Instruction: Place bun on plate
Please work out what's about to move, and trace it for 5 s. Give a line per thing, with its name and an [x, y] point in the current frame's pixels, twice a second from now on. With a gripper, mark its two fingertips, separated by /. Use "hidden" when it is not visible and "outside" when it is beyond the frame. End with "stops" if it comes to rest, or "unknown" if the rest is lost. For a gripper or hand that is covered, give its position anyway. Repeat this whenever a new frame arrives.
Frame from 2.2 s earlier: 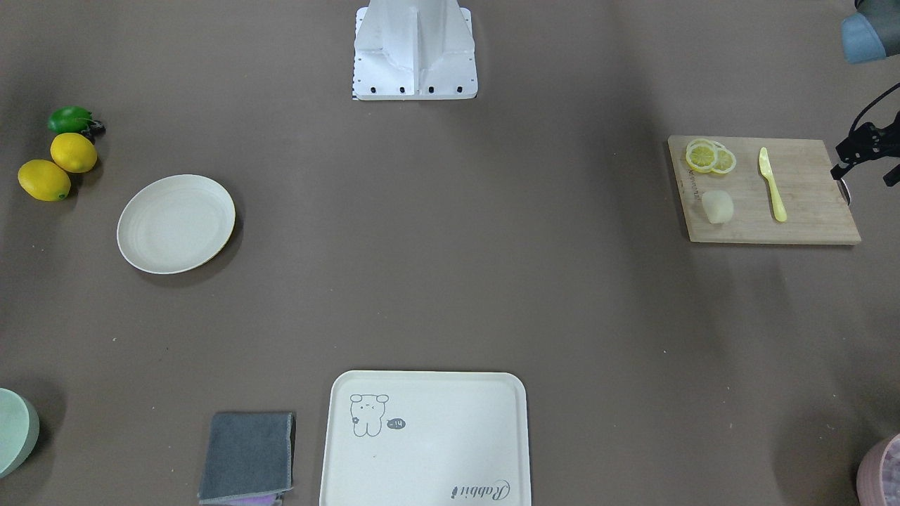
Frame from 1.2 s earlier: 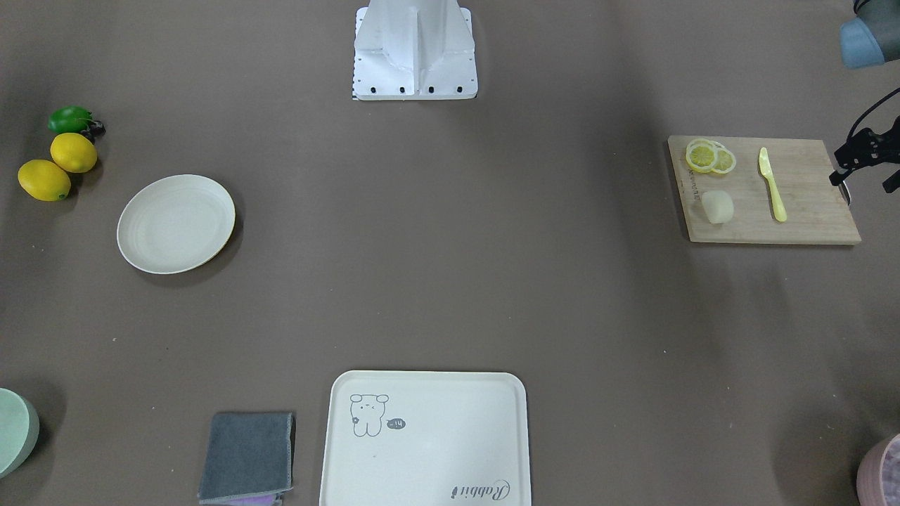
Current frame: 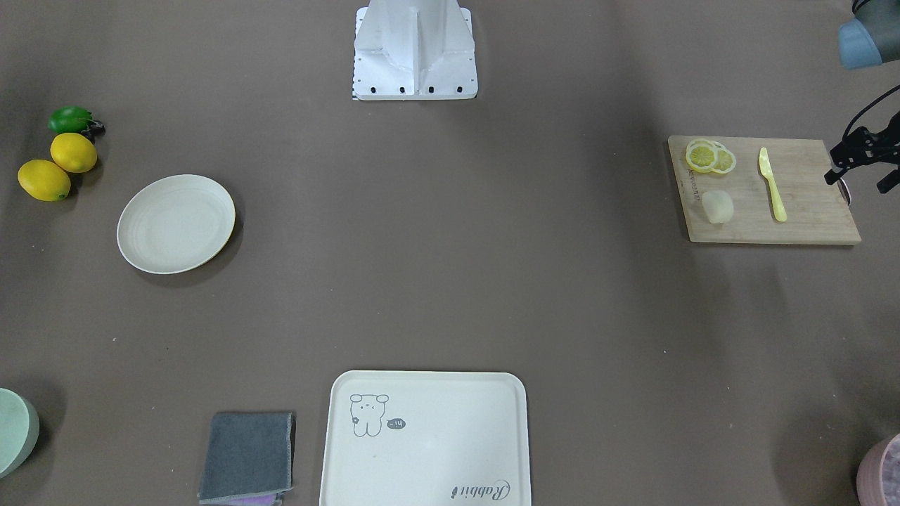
round white plate: [176, 224] [176, 224] [176, 224] [176, 224] [176, 224] [176, 224] [183, 227] [198, 233] [213, 240] [253, 238] [332, 221]
robot's left gripper: [878, 190]/[829, 182] [864, 191]/[818, 179] [859, 192]/[814, 180] [863, 195]/[817, 186] [845, 199]/[801, 194] [833, 201]/[789, 197] [814, 203]/[771, 201] [799, 204]/[756, 202] [780, 202]/[737, 201] [753, 197]/[712, 198] [742, 199]/[707, 199]
robot's right gripper: outside outside outside outside outside [33, 209]/outside [97, 221]/[59, 227] [136, 231]/[109, 235] [140, 235]/[138, 235] [192, 241]/[190, 241] [279, 218]/[277, 218]

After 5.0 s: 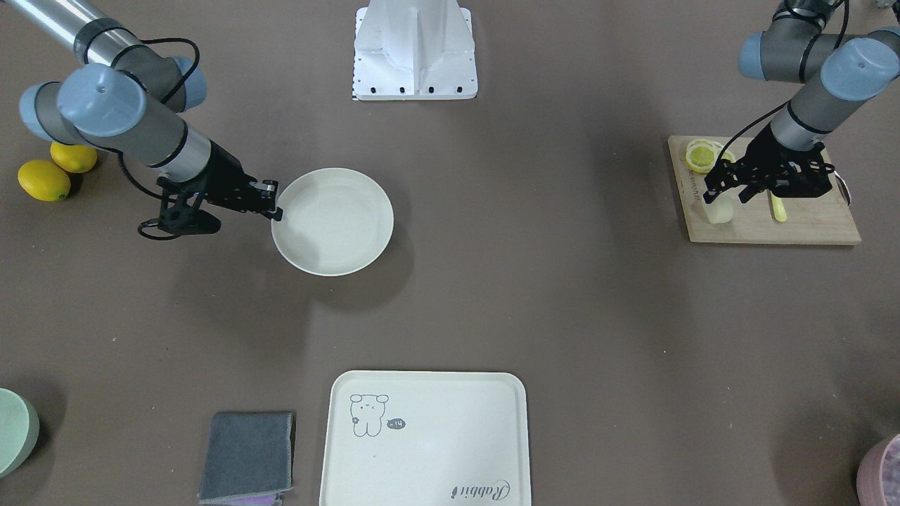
round white plate: [332, 221] [367, 211] [402, 200] [419, 196] stops
pale white bun: [717, 207] [708, 211] [698, 216] [655, 214] [579, 205] [502, 197] [447, 194] [419, 197] stops
robot's left gripper: [742, 199]/[707, 199] [724, 206]/[705, 206] [709, 211]/[699, 210] [684, 217]/[674, 216] [615, 216]/[605, 215] [511, 203]/[500, 204] [438, 191]/[426, 192] [425, 192]/[411, 194] [437, 187]/[397, 190] [479, 190]/[430, 190] [671, 221]/[617, 213]
robot's right gripper: [279, 218]/[277, 218] [337, 199]/[335, 199] [368, 187]/[366, 187] [381, 187]/[362, 188] [350, 205]/[308, 206] [234, 230]/[190, 234] [123, 226]/[76, 233] [94, 221]/[45, 229] [89, 219]/[41, 226] [76, 220]/[27, 226] [2, 225]/outside

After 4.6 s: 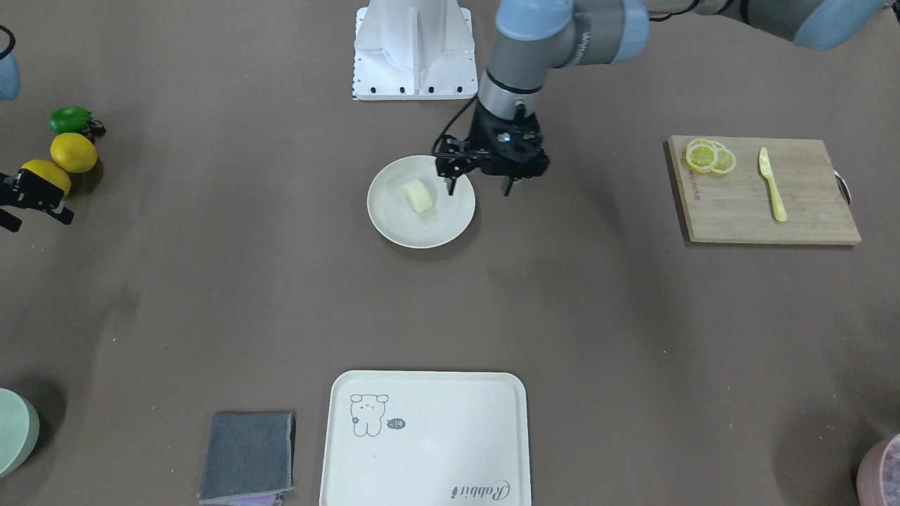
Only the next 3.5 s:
robot's left gripper: [501, 193]/[451, 192] [708, 223]/[653, 213] [877, 203]/[822, 187] outside/[864, 173] outside/[879, 166] outside/[880, 157] stops
robot's right gripper: [69, 220]/[20, 227] outside outside outside outside stops

